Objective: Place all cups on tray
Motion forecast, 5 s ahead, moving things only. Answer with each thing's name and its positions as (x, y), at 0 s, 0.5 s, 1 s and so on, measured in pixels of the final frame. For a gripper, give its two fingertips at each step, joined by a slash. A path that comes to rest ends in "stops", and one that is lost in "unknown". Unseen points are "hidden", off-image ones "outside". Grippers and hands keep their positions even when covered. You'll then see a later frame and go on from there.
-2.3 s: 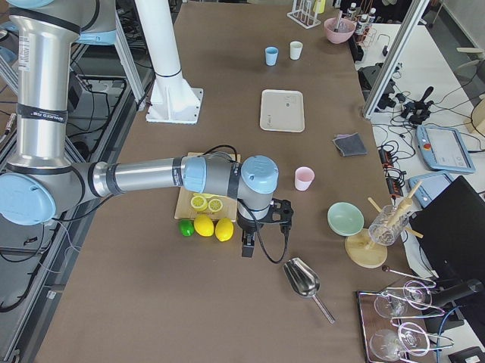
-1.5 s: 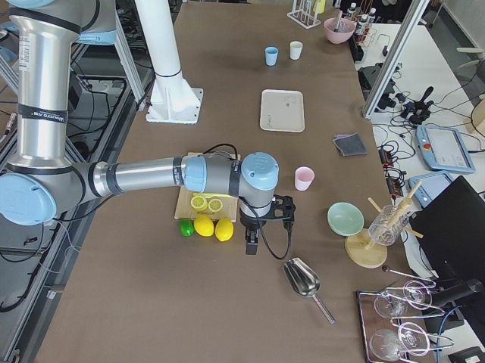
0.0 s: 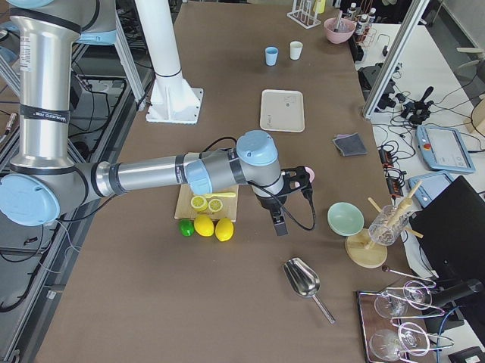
cream white cup: (296, 50) (296, 50) (296, 50) (296, 50) (296, 50) (295, 50) (295, 57) (294, 69) (294, 81) (293, 87) (293, 90)
robot's left gripper: outside outside (297, 9)/(294, 13) (295, 30)/(293, 36) (296, 38)/(294, 45) (294, 48)/(292, 52) (296, 52)/(296, 52) (298, 57)/(297, 57) (293, 82)/(293, 82) (291, 90)/(291, 91) (292, 85)/(292, 92)
robot's right gripper: (277, 206)/(284, 232) (296, 180)/(300, 204) (299, 160)/(301, 181) (297, 159)/(299, 179) (297, 159)/(300, 180) (297, 161)/(300, 181) (297, 161)/(299, 182) (296, 162)/(299, 183) stops

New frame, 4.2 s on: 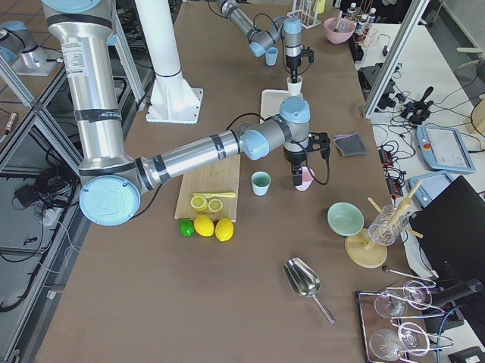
mint green cup: (261, 183) (261, 183) (261, 183) (261, 183) (261, 183) (261, 183) (261, 183) (262, 176) (267, 150) (272, 126) (271, 119)
robot's left gripper: (293, 86)/(293, 87) (289, 91)/(289, 93) (298, 75)/(298, 83) (307, 38)/(307, 45) (307, 16)/(304, 23) (306, 15)/(303, 22) (306, 16)/(303, 23) stops
robot's right gripper: (296, 163)/(298, 184) (295, 165)/(297, 185) (295, 164)/(296, 184) (279, 172)/(279, 192) (264, 180)/(264, 199) (265, 182)/(266, 200) (261, 185)/(264, 201) (263, 188)/(264, 190) (271, 159)/(271, 160) (270, 125)/(270, 125) (270, 117)/(270, 118)

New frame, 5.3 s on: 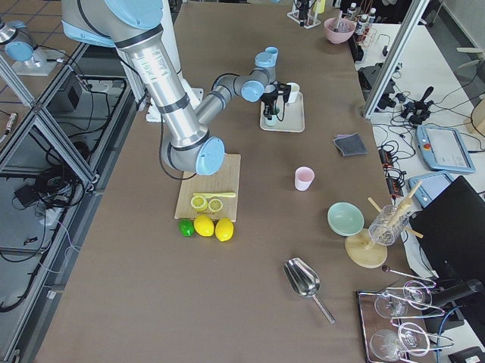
light blue cup: (271, 56) (271, 56) (271, 56) (271, 56) (271, 56) (271, 57) (270, 59) (272, 68) (275, 77) (275, 83) (275, 88)
robot's left gripper: (303, 18)/(300, 25) (300, 18)/(297, 25) (282, 27)/(280, 33) (273, 37)/(271, 44) (272, 42)/(270, 49) (270, 52)/(267, 57) (270, 57)/(270, 58) (277, 60)/(276, 60) (274, 75)/(274, 75) (274, 87)/(274, 88) (278, 79)/(278, 84)
robot's right gripper: (271, 114)/(270, 120) (282, 103)/(279, 116) (299, 110)/(297, 125) (304, 122)/(305, 139) (303, 127)/(305, 145) (302, 130)/(304, 148) (300, 131)/(302, 148) (298, 135)/(300, 152) (295, 149)/(297, 167) (297, 159)/(301, 177) (299, 164)/(303, 182)

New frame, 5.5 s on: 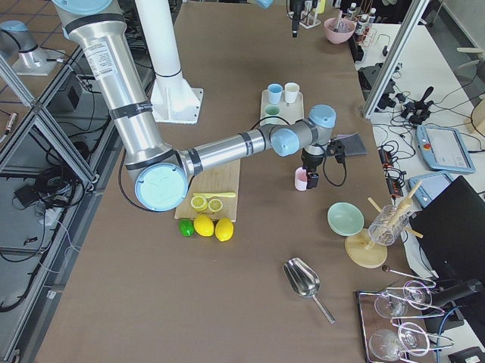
pink cup: (304, 178) (304, 178) (304, 176) (301, 153) (298, 130) (296, 116) stops
robot's left gripper: (295, 31)/(293, 38) (297, 18)/(294, 25) (297, 18)/(294, 25) (297, 18)/(294, 26) (297, 19)/(294, 26) (297, 19)/(294, 26) (297, 19)/(294, 27) (295, 20)/(292, 28) (296, 8)/(294, 16) outside outside
robot's right gripper: (305, 170)/(309, 188) (303, 173)/(307, 190) (301, 180)/(303, 189) (304, 174)/(304, 174) (303, 141)/(303, 141) (294, 119)/(294, 120) (294, 112)/(294, 120) (303, 108)/(302, 122) (308, 144)/(311, 161) (299, 192)/(303, 216) (270, 226)/(273, 254)

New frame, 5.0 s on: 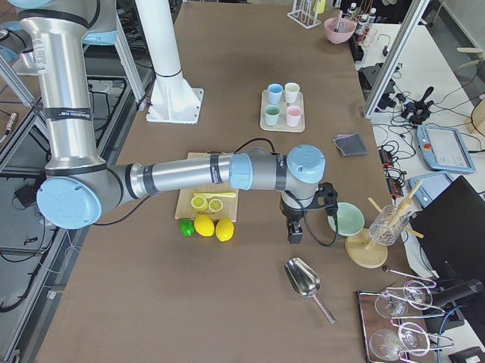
robot's right gripper: (271, 226)/(273, 253) (257, 230)/(258, 257) (256, 226)/(257, 253) (255, 225)/(257, 252) (255, 225)/(257, 252) (256, 224)/(259, 251) (258, 222)/(262, 249) (259, 221)/(264, 246) (258, 222)/(264, 247) (252, 226)/(257, 252) (252, 225)/(257, 251)

